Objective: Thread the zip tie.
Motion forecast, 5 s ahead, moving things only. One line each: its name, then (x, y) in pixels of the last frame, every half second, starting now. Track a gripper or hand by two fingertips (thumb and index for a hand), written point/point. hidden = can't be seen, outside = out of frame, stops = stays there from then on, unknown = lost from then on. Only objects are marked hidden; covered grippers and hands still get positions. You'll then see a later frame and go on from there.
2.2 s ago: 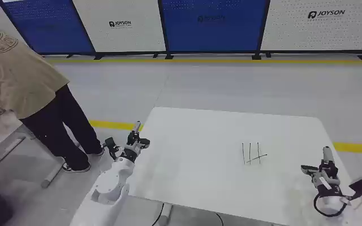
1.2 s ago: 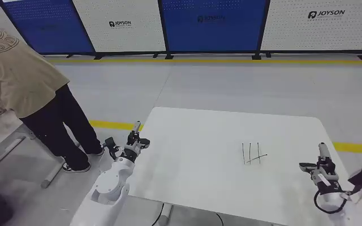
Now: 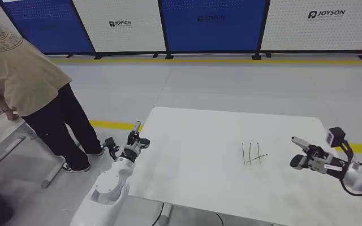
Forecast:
hand on the right: (18, 115)/(15, 120) (18, 114)/(16, 119) (26, 114)/(25, 118) (36, 116)/(34, 121) (39, 120)/(36, 124) (42, 121)/(38, 125) (43, 123)/(40, 127) (43, 125)/(41, 129) (35, 123)/(33, 128) (27, 121)/(25, 126) outside
robot's right gripper: (293, 138)/(291, 161) (275, 140)/(282, 163) (271, 142)/(280, 164) (268, 155)/(279, 163) (268, 155)/(279, 163) (261, 149)/(275, 160) (260, 149)/(274, 160) (260, 150)/(273, 162) (261, 152)/(270, 160) (260, 153)/(266, 160) (261, 154)/(266, 159)

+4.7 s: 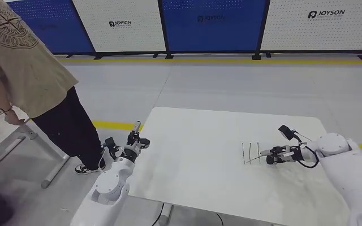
black zip tie: (257, 158) (257, 158) (257, 158) (257, 160) (260, 155) (254, 151) (231, 148) (228, 142) (225, 137) (215, 139) (213, 140)
hand on the right: (24, 120)/(22, 125) outside outside outside outside outside (18, 133)/(14, 138) outside outside outside outside
robot's left gripper: (146, 139)/(138, 120) (146, 139)/(138, 120) (146, 139)/(138, 120) (146, 139)/(138, 120) (146, 139)/(138, 120) (146, 139)/(138, 120) (146, 139)/(138, 120) (152, 138)/(144, 118) (176, 145)/(168, 121) (197, 161)/(193, 135) (202, 160)/(198, 134)
robot's right gripper: (260, 153)/(266, 160) (262, 154)/(266, 158) (262, 154)/(265, 157) (264, 156)/(264, 156) (265, 148)/(265, 148) (266, 147)/(266, 147) (240, 145)/(239, 145) (239, 140)/(239, 141) (233, 135)/(233, 135) (223, 137)/(223, 137) (219, 138)/(219, 139)

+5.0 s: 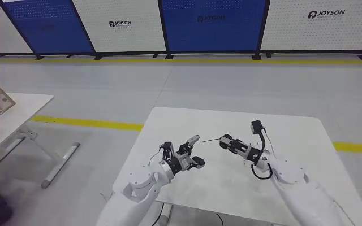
black zip tie: (213, 140) (211, 142) (209, 143) (208, 144) (208, 144) stops
robot's left gripper: (202, 160)/(198, 134) (206, 153)/(204, 131) (205, 149)/(205, 129) (208, 150)/(206, 131) (206, 150)/(204, 130) (208, 146)/(207, 132) (209, 139)/(209, 139) (207, 146)/(207, 134) (208, 141)/(208, 140) stops

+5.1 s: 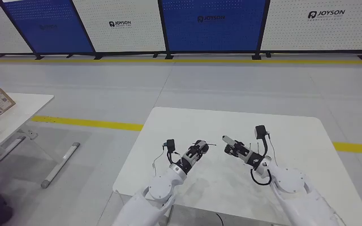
black zip tie: (204, 144) (204, 146) (203, 148) (203, 148) (201, 148) (199, 148) (200, 151) (201, 152) (202, 154) (207, 155) (209, 157)
robot's left gripper: (206, 140)/(206, 140) (205, 141)/(205, 141) (205, 144)/(205, 144) (205, 143)/(205, 143) (197, 133)/(197, 133) (200, 142)/(200, 142) (203, 147)/(203, 147) (201, 149)/(201, 149) (205, 147)/(205, 147) (207, 150)/(207, 150) (212, 155)/(213, 155)
robot's right gripper: (223, 137)/(226, 145) (229, 138)/(232, 147) (228, 144)/(244, 146) stops

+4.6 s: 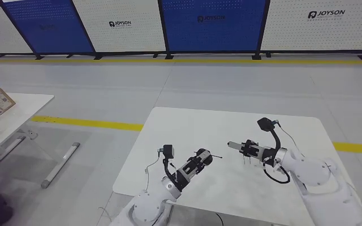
robot's right gripper: (228, 144)/(244, 146) (228, 144)/(244, 146) (236, 144)/(256, 142) (243, 148)/(267, 143) (243, 148)/(267, 143) (241, 147)/(268, 141) (232, 149)/(259, 148) (229, 148)/(255, 147) (231, 152)/(254, 153) (233, 150)/(257, 153) (235, 144)/(263, 148)

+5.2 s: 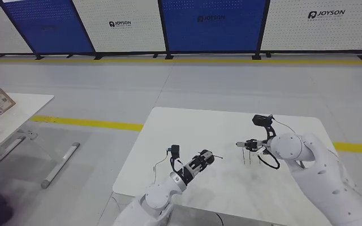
robot's right gripper: (236, 144)/(264, 148) (234, 151)/(262, 147) (233, 152)/(260, 149) (238, 150)/(262, 150) (242, 151)/(256, 153) (245, 152)/(254, 153) (245, 153)/(252, 154) (248, 153)/(248, 153) (247, 151)/(247, 151) (251, 148)/(251, 148) (255, 149)/(255, 149)

